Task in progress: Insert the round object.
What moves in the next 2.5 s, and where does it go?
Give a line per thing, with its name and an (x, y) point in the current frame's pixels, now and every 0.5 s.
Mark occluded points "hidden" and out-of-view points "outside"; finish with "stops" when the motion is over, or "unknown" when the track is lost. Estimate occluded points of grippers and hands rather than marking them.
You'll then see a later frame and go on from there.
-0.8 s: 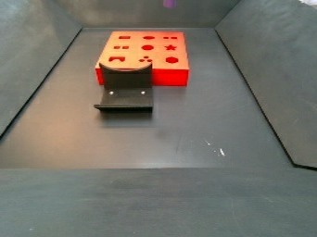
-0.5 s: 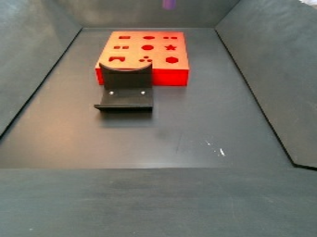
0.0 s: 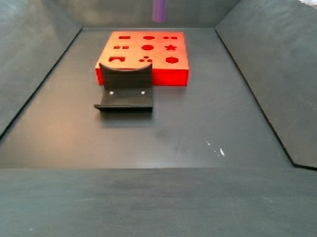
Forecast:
purple cylinder: (159, 10) (150, 16) (143, 21) (146, 22) (148, 24) (150, 24)

